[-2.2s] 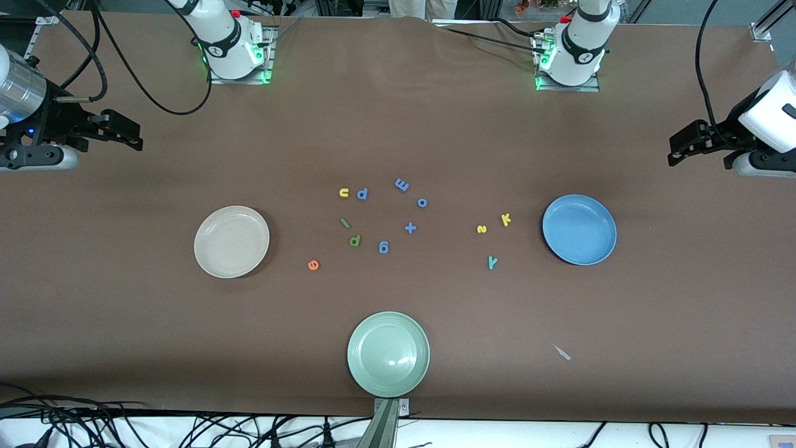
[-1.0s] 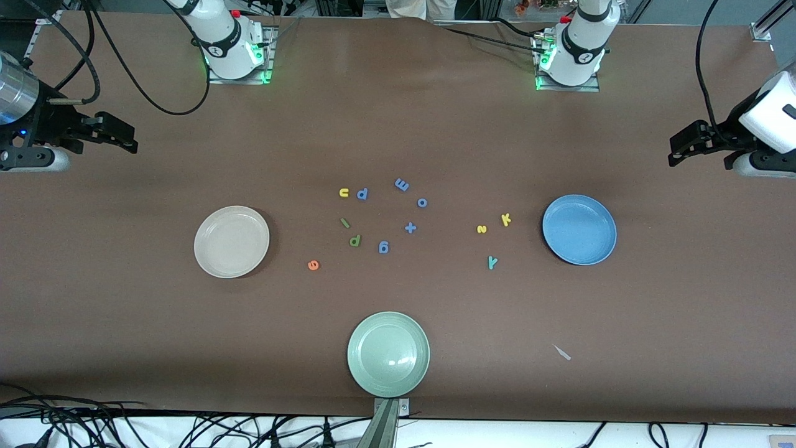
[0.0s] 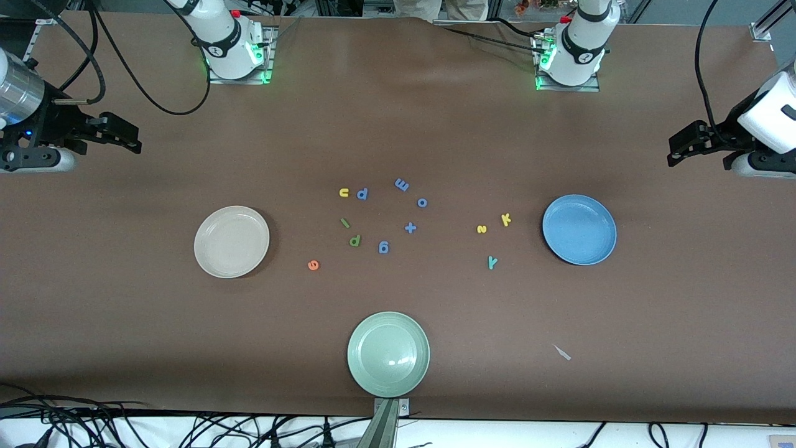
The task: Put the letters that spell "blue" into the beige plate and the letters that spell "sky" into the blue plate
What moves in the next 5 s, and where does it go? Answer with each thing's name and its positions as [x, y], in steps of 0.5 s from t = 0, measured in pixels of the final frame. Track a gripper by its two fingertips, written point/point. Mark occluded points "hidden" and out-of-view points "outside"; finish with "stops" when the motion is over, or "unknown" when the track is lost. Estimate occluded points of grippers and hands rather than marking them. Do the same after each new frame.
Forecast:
robot's left gripper: [671, 161]/[722, 164] [671, 161]/[722, 164] [670, 162]/[721, 165] [670, 162]/[721, 165] [670, 162]/[721, 165] [670, 162]/[721, 165] [670, 162]/[721, 165] [670, 162]/[721, 165] [670, 162]/[721, 165] [670, 162]/[721, 165] [657, 170]/[706, 174]

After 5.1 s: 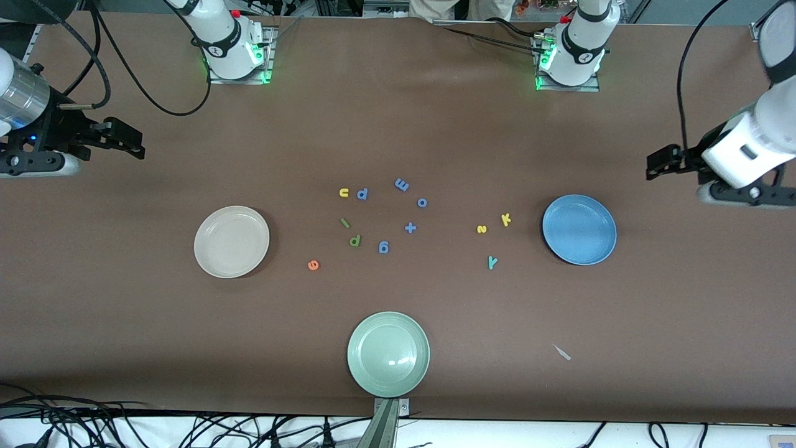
robot's left gripper: [649, 174]/[697, 178] [578, 198]/[618, 206] [510, 225]/[547, 227] [477, 243]/[511, 243] [477, 252]/[510, 253] [486, 257]/[508, 261] [497, 261]/[505, 263] [525, 244]/[534, 246] [571, 218]/[580, 220] [564, 215]/[591, 218] [530, 214]/[564, 213]
robot's right gripper: [92, 156]/[141, 155] [88, 164]/[138, 163] [105, 178]/[152, 176] [192, 210]/[234, 204] [271, 239]/[307, 234] [292, 250]/[325, 245] [293, 260]/[325, 254] [297, 264]/[325, 258] [302, 266]/[321, 262] [306, 266]/[317, 264] [295, 267]/[304, 265]

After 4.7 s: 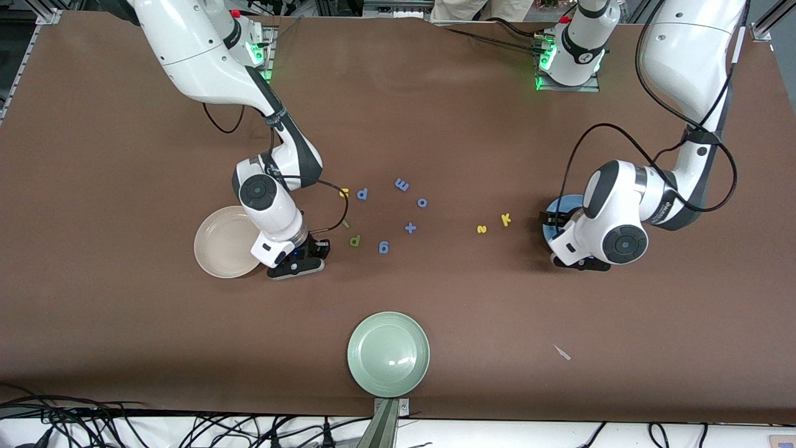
yellow letter k: [505, 219] hidden hidden hidden hidden hidden hidden hidden hidden [562, 227] [562, 227]
robot's left gripper: [549, 214]/[583, 217] [518, 218]/[551, 215] [492, 221]/[523, 218] [499, 220]/[517, 218] [504, 219]/[512, 219] [531, 215]/[539, 214] [559, 217]/[575, 217] [532, 216]/[566, 214] [481, 224]/[515, 219] [471, 231]/[499, 227] [472, 230]/[497, 226]
robot's right gripper: [308, 266]/[317, 264] [268, 269]/[278, 265] [226, 249]/[237, 245] [229, 231]/[259, 223] [293, 200]/[324, 200] [326, 175]/[354, 178] [325, 179]/[352, 180] [325, 189]/[352, 191] [330, 191]/[353, 192] [327, 200]/[338, 201] [268, 220]/[280, 219]

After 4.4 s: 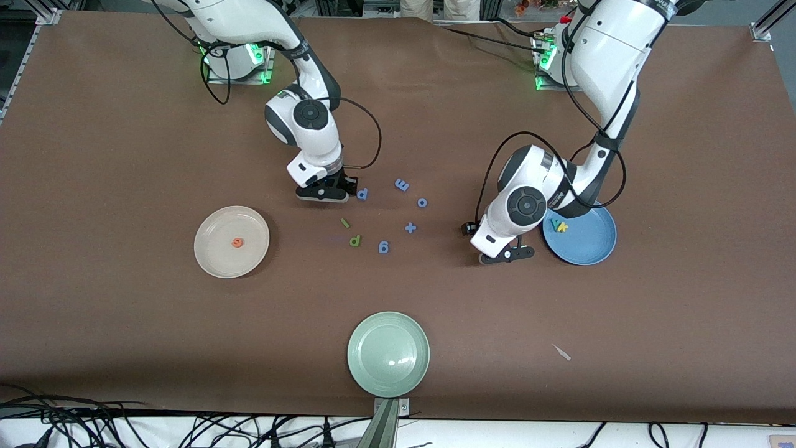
robot's left gripper: [471, 230]/[500, 226] [471, 230]/[498, 226] [480, 228]/[488, 227] [492, 223]/[501, 222] [557, 208]/[568, 208] [580, 209]/[609, 211] [575, 202]/[614, 205] [616, 164]/[666, 165] [651, 178]/[703, 177] [648, 153]/[696, 150] [649, 156]/[696, 153]
robot's right gripper: [331, 197]/[342, 198] [279, 216]/[291, 216] [235, 231]/[247, 228] [242, 229]/[258, 226] [242, 227]/[278, 220] [315, 215]/[348, 214] [329, 218]/[359, 218] [332, 222]/[354, 221] [339, 224]/[348, 224] [315, 230]/[318, 229] [242, 236]/[246, 235]

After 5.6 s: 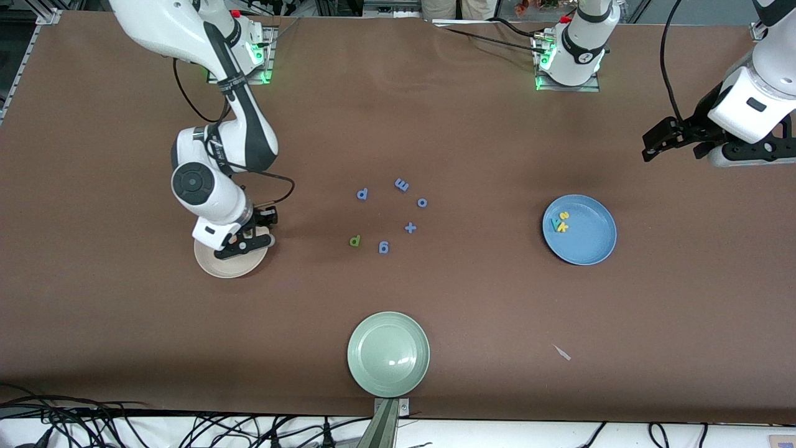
green letter b: [354, 241] [354, 241] [354, 241] [354, 241] [354, 241] hidden hidden [252, 231] stops
robot's right gripper: [249, 232]/[267, 227] [279, 226]/[307, 224] [333, 232]/[360, 235] [343, 238]/[369, 242] [349, 242]/[359, 243] [314, 242]/[324, 242] [238, 235]/[248, 232] [231, 234]/[250, 229] [219, 224]/[248, 217] [183, 193]/[218, 185] [144, 173]/[188, 164]

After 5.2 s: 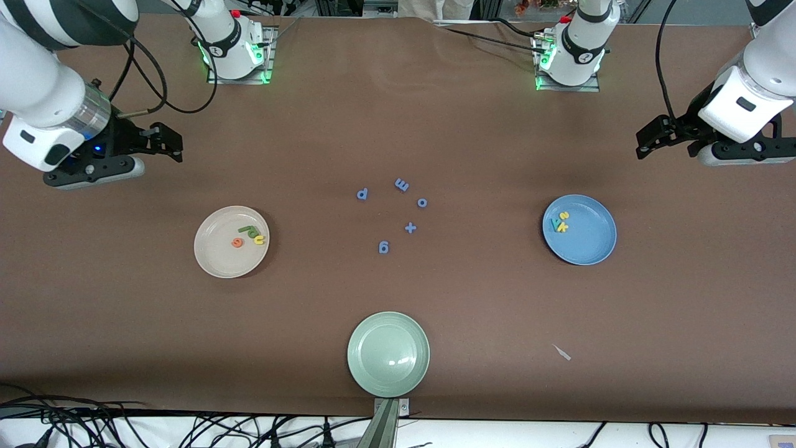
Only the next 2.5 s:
robot's right gripper: [131, 167]/[177, 158] [106, 151]/[155, 143] [104, 150]/[153, 142] [95, 146]/[145, 139] [84, 138]/[135, 132] [84, 135]/[136, 128]

